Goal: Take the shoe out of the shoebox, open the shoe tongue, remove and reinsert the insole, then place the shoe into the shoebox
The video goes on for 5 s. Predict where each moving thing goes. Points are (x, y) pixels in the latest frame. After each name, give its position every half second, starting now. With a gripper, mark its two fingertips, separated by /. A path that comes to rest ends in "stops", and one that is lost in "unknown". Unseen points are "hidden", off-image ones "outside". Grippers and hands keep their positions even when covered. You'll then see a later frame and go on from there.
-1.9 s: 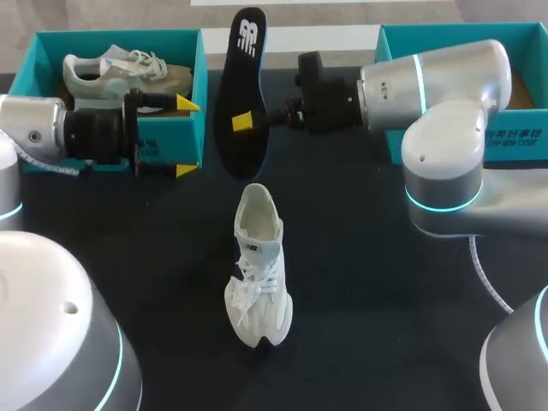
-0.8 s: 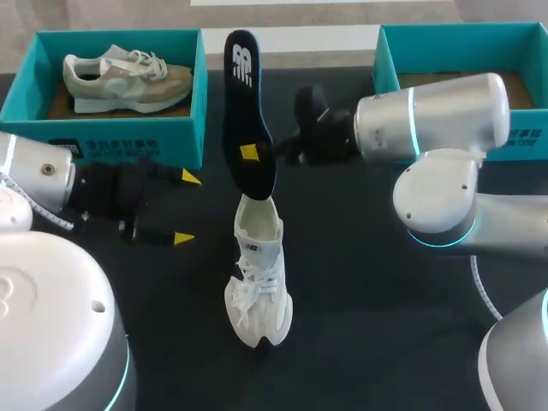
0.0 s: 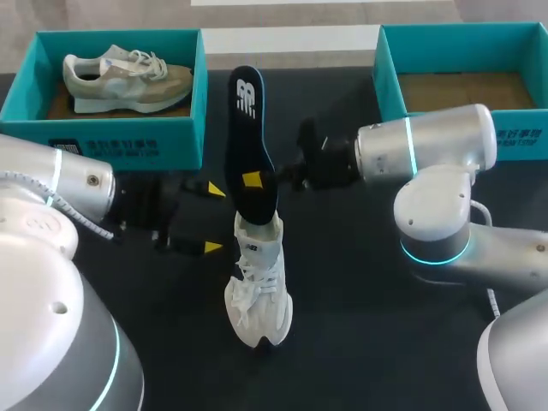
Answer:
black insole: (250, 148) (252, 162) (254, 180) (257, 193) (257, 194) (256, 201) (255, 213) (255, 220) (254, 228) (254, 245) (255, 242)
robot's left gripper: (221, 203)/(219, 247) (228, 206)/(226, 249) stops
robot's right gripper: (244, 184)/(245, 183) (245, 197)/(245, 196) (248, 215)/(249, 215) (251, 234)/(252, 233) (247, 225)/(251, 218) (250, 209)/(250, 208) (252, 234)/(252, 234) (251, 228)/(253, 224) (253, 218)/(253, 218) (252, 237)/(253, 236) (255, 215)/(255, 213)

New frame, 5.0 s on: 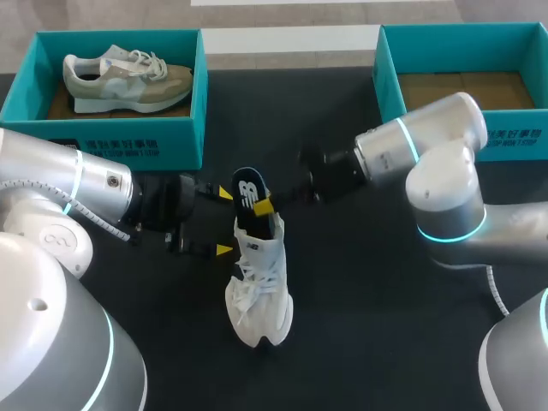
black insole: (255, 242) (256, 248) (256, 253) (257, 259) (258, 265) (259, 265) (257, 267) (260, 267) (265, 266) stops
robot's right gripper: (255, 215)/(255, 213) (255, 226)/(255, 226) (256, 232)/(257, 231) (255, 216)/(255, 216) (258, 233)/(258, 232) (255, 224)/(259, 222) (247, 214)/(248, 213) (243, 214)/(244, 214) (240, 209)/(242, 207) (232, 187)/(234, 184) (253, 162)/(254, 162)

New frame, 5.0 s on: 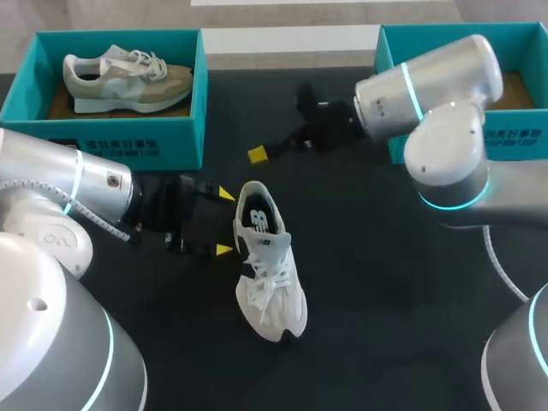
robot's left gripper: (231, 207)/(230, 251) (222, 202)/(214, 246) (186, 182)/(176, 228) (161, 174)/(152, 220) stops
robot's right gripper: (251, 162)/(252, 161) (262, 166)/(262, 166) (262, 174)/(262, 174) (258, 191)/(258, 191) (257, 204)/(257, 204) (265, 215)/(265, 215) (268, 231)/(268, 231) (269, 236)/(269, 236) (266, 242)/(266, 242) (269, 230)/(269, 230) (271, 236)/(271, 236)

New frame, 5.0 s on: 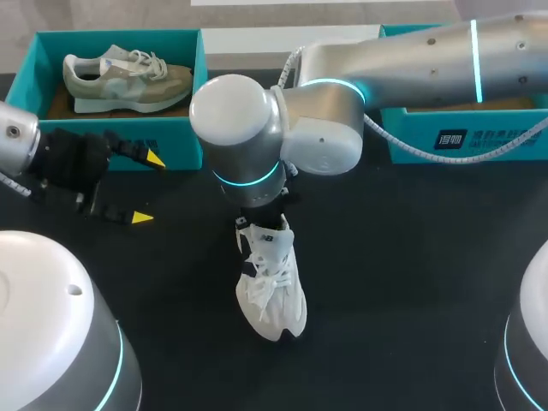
robot's right gripper: (271, 236)/(271, 236) (263, 232)/(263, 232) (265, 223)/(265, 223) (251, 231)/(251, 231) (253, 226)/(253, 226) (265, 229)/(265, 229) (256, 245)/(268, 244) (239, 251)/(283, 243) (240, 256)/(287, 251) (241, 261)/(287, 258) (258, 254)/(280, 252)

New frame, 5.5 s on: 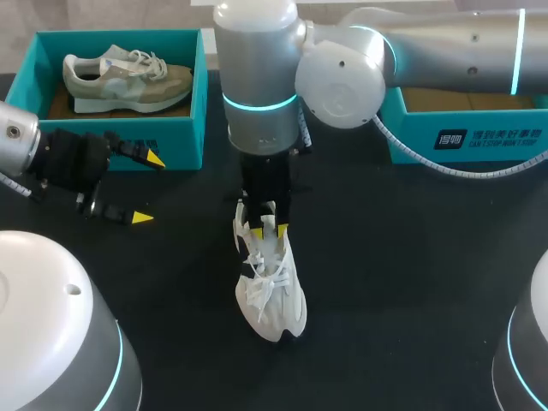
white sneaker with black logo: (269, 265) (269, 265) (269, 265) (269, 265) (269, 265) (269, 265) (267, 263) (264, 259) (284, 199) (303, 170) (348, 158)
robot's right gripper: (262, 241)/(275, 239) (263, 235)/(272, 233) (252, 222)/(279, 207) (240, 223)/(269, 189) (252, 215)/(260, 174) (261, 208)/(255, 191) (257, 207)/(254, 196) (257, 200)/(256, 195) (262, 134)/(261, 130) (281, 94)/(280, 89) (281, 96)/(280, 91)

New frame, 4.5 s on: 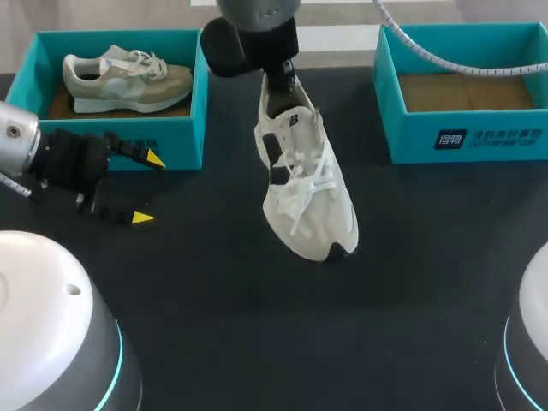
white sneaker with black logo: (303, 170) (348, 158) (392, 145) (463, 118) (479, 107) (511, 98) (540, 91) (542, 90) (531, 92) (504, 71) (503, 69)
robot's right gripper: (281, 94)/(280, 89) (281, 96)/(280, 91) (327, 80)/(324, 76) (414, 53)/(411, 49) (432, 45)/(430, 40) (460, 38)/(458, 34) (516, 40)/(514, 36) outside outside outside outside

